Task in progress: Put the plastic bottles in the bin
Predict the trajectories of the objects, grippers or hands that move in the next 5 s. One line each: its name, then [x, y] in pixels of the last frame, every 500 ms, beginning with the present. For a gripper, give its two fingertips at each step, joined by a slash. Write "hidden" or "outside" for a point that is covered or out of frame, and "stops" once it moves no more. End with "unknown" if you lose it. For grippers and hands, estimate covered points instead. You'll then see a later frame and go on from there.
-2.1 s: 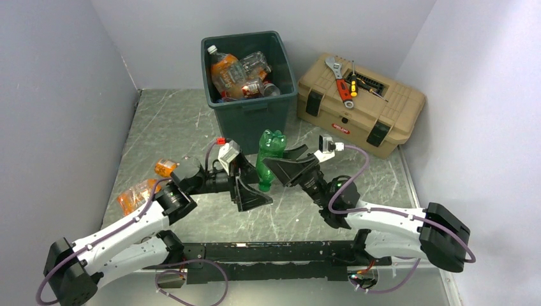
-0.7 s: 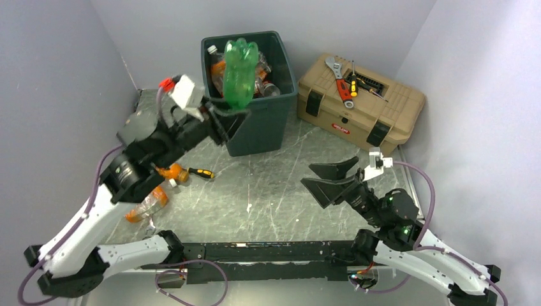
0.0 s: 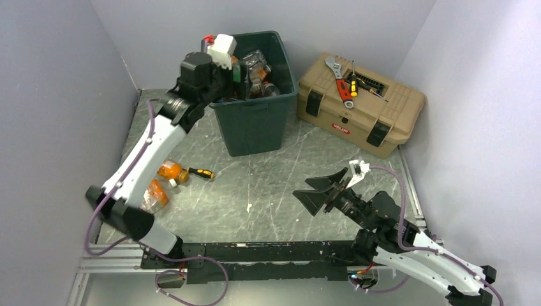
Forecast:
large clear bottle with orange label: [145, 200] [145, 200] [145, 200] [145, 200] [145, 200] [146, 201] [150, 203] [165, 204] [195, 192] [226, 192] [229, 185]
robot's left gripper: [224, 75]/[251, 82] [124, 122]/[160, 119] [117, 172]/[149, 162] [119, 183]/[148, 171] [122, 183]/[150, 171] [123, 182]/[151, 171] [123, 181]/[150, 170] [122, 182]/[150, 170] [132, 170]/[160, 163] [187, 157]/[210, 177] [205, 159]/[217, 190]
robot's right gripper: [293, 190]/[305, 179] [250, 190]/[268, 181] [186, 188]/[200, 169] [173, 200]/[177, 178] [169, 204]/[166, 182] [173, 206]/[170, 187] [178, 205]/[177, 198] [198, 209]/[197, 201] [219, 201]/[220, 192] [255, 204]/[258, 195] [266, 189]/[271, 183]

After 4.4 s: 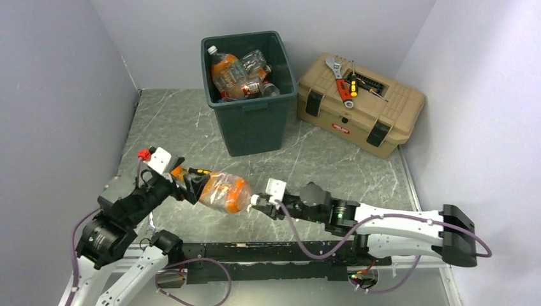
large clear bottle with orange label: [226, 193] [228, 185] [231, 178] [230, 163] [225, 144] [220, 124] [235, 38] [230, 71] [224, 70] stops
robot's left gripper: [185, 158]/[210, 174] [202, 160]/[215, 190] [219, 166]/[225, 197] [219, 165]/[225, 195] [223, 167]/[226, 181] [216, 127]/[224, 142] [229, 36]/[242, 44] [209, 25]/[236, 34] [93, 101]/[134, 97] [90, 159]/[126, 145] [98, 164]/[133, 151]
robot's right gripper: [252, 205]/[255, 196] [266, 191]/[271, 185] [256, 186]/[261, 180] [252, 178]/[256, 172] [252, 177]/[256, 171] [276, 192]/[286, 166] [279, 198]/[292, 177] [275, 194]/[289, 175] [224, 205]/[237, 185] [170, 190]/[182, 170] [175, 185]/[184, 169]

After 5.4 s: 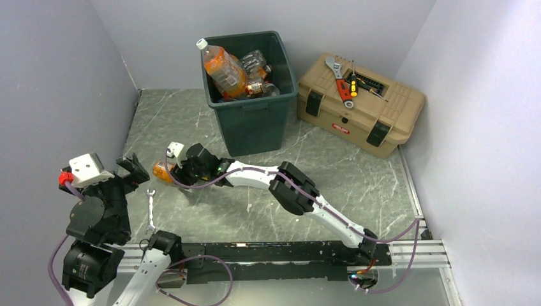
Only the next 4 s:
small orange bottle: [167, 174] [175, 176] [204, 152] [247, 137] [258, 130] [261, 122] [265, 89] [275, 81] [268, 73]
robot's left gripper: [98, 165]/[133, 152] [99, 167]/[133, 154] [114, 139]/[144, 131] [216, 115]/[228, 118] [248, 125]/[252, 139] [259, 128]/[265, 141] [264, 69]/[270, 73] [250, 51]/[276, 62] [175, 73]/[209, 74]
robot's right gripper: [175, 184]/[181, 174] [181, 185]/[186, 177] [207, 165]/[214, 154] [258, 158]/[265, 148] [251, 160]/[258, 150] [253, 158]/[259, 148] [275, 166]/[291, 144] [312, 165]/[331, 149] [302, 162]/[325, 150]

